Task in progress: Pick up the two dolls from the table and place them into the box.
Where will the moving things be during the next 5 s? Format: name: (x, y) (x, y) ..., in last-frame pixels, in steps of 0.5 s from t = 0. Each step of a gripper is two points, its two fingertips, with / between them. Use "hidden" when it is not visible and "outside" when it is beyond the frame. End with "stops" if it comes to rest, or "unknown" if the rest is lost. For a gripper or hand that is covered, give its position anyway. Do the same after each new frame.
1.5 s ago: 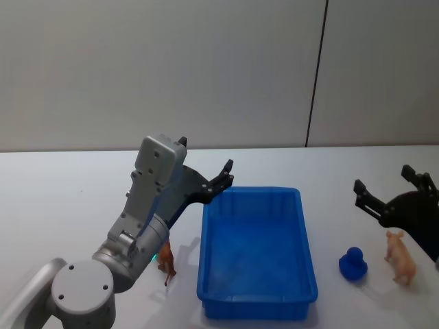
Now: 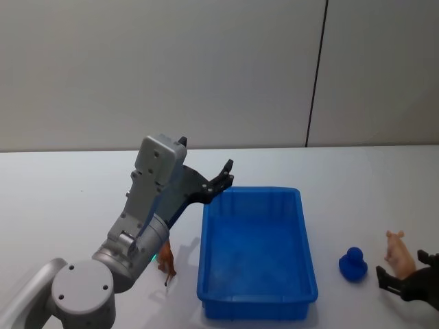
pink toy pig: (401, 258) (400, 257) (398, 251) (397, 227) (366, 203) (321, 216) (275, 249) (246, 275) stops
robot's right gripper: (379, 273)/(418, 257) (376, 277)/(407, 265) (390, 269)/(404, 263) (390, 245)/(404, 238) (360, 219)/(374, 211) (312, 221)/(324, 211) (281, 234)/(299, 217) (283, 240)/(315, 213) (321, 248)/(355, 226) (343, 260)/(377, 241) (339, 264)/(373, 246)

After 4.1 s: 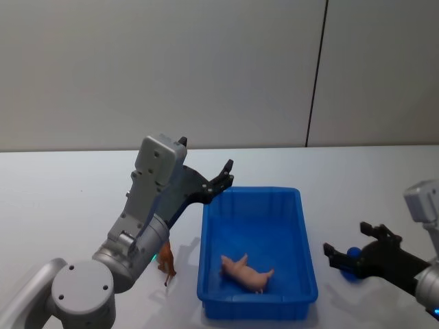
blue toy duck: (353, 265) (353, 265) (353, 265) (353, 265) (353, 258) (353, 250) (338, 212) (290, 205) (268, 234) (251, 258) (251, 258)
robot's right gripper: (327, 250)/(361, 229) (344, 260)/(379, 242) (338, 265)/(372, 247) (336, 269)/(366, 252) (343, 265)/(359, 257) (345, 251)/(358, 244) (333, 213)/(342, 207) (285, 207)/(294, 201) (260, 224)/(283, 205) (276, 221)/(308, 197) (311, 224)/(344, 202)

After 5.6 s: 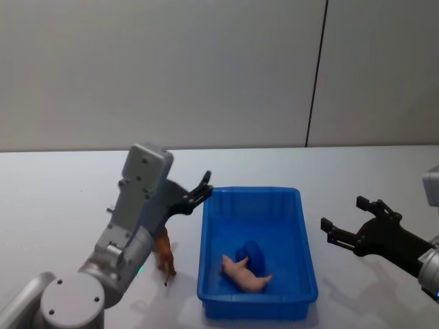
brown toy lion: (162, 247) (162, 247) (162, 247) (162, 247) (162, 247) (164, 244) (166, 241) (167, 222) (185, 184) (223, 183) (277, 225)
robot's left gripper: (161, 152)/(206, 172) (123, 190)/(169, 202) (118, 219)/(163, 227) (132, 229)/(174, 239) (139, 238)/(179, 248) (146, 245)/(179, 253) (155, 248)/(169, 252) (157, 231)/(169, 234) (174, 192)/(186, 197) (211, 190)/(223, 197) (218, 194)/(246, 209)

